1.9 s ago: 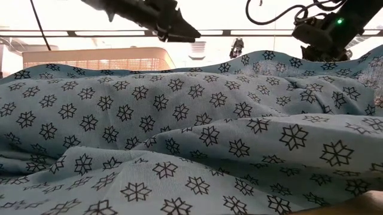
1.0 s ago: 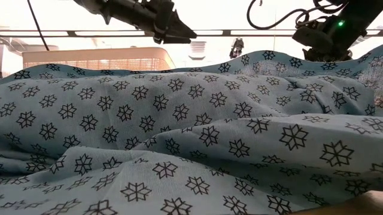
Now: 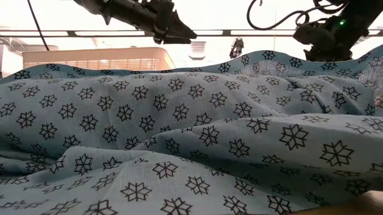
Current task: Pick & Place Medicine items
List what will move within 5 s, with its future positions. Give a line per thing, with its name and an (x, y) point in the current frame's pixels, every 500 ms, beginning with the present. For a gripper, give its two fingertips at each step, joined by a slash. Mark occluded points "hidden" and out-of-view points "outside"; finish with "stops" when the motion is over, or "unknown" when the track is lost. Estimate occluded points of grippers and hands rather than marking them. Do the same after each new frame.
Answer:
robot's left gripper: (192, 42)/(197, 37) (192, 42)/(197, 37) (192, 42)/(197, 37) (192, 42)/(197, 37) (192, 42)/(197, 37) (190, 47)/(195, 43) (190, 48)/(194, 44) stops
robot's right gripper: (299, 87)/(300, 87) (302, 98)/(302, 98) (294, 99)/(294, 99) (289, 113)/(290, 113) (286, 110)/(288, 111) (283, 109)/(289, 110) (278, 102)/(285, 104) (272, 83)/(278, 87) (259, 62)/(262, 67) (249, 42)/(251, 49) (257, 30)/(257, 42)

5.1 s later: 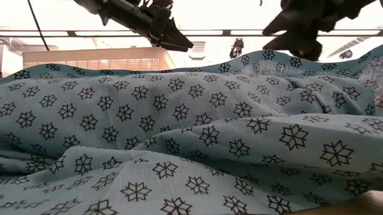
robot's right gripper: (262, 33)/(262, 46) (307, 64)/(308, 79) (355, 91)/(350, 104) (357, 127)/(347, 131) (364, 156)/(349, 151) (361, 154)/(350, 150) (358, 152)/(351, 150) (355, 144)/(347, 147) (359, 140)/(353, 145) (362, 137)/(355, 142) (368, 129)/(349, 133)

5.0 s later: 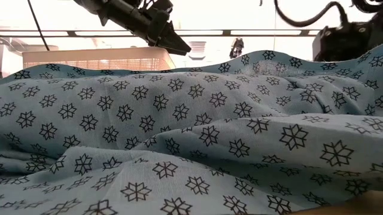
orange pill bottle: hidden hidden hidden hidden hidden hidden (269, 51) (250, 54) (231, 57) (224, 61) hidden
robot's right gripper: (368, 129)/(349, 133) (351, 119)/(321, 118) (356, 141)/(325, 135) (358, 157)/(331, 149) (351, 154)/(337, 150) (344, 132)/(335, 133) (277, 57)/(281, 64) (246, 62)/(252, 66) (229, 63)/(233, 66) (231, 71)/(234, 75) (233, 84)/(236, 86)

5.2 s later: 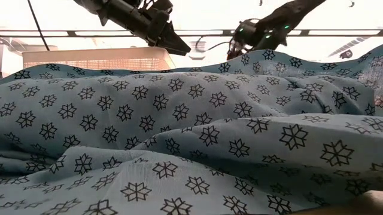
robot's right gripper: (230, 94)/(232, 95) (218, 108)/(220, 109) (220, 126)/(221, 126) (220, 128)/(222, 128) (220, 127)/(221, 128) (220, 127)/(221, 128) (218, 127)/(223, 129) (217, 118)/(221, 121) (216, 94)/(220, 98) (211, 88)/(217, 90) (210, 73)/(218, 76)

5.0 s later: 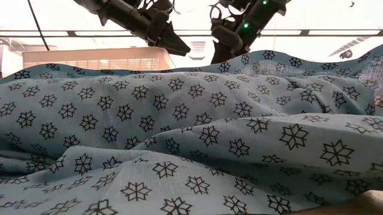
robot's right gripper: (210, 73)/(218, 76) (205, 58)/(217, 64) (200, 41)/(211, 55) (187, 71)/(203, 86) (176, 57)/(195, 75) (161, 72)/(186, 84) (143, 96)/(173, 99) (136, 104)/(166, 109) (137, 137)/(167, 136) (142, 148)/(173, 148) (148, 149)/(171, 148)

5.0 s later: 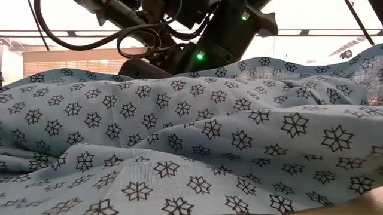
orange pill bottle: hidden hidden hidden hidden (177, 48) (200, 42) (222, 52) (222, 64) hidden hidden hidden
orange pill bottle: hidden hidden hidden hidden (177, 48) (200, 42) (222, 52) (222, 64) hidden hidden hidden
robot's right gripper: (148, 149)/(171, 148) (154, 149)/(165, 148) (154, 144)/(164, 144) (151, 104)/(160, 106) (173, 77)/(181, 80) (212, 43)/(217, 47) (237, 57)/(239, 59) (236, 73)/(237, 75) (236, 81)/(237, 84) (227, 96)/(229, 98) (222, 105)/(223, 106)

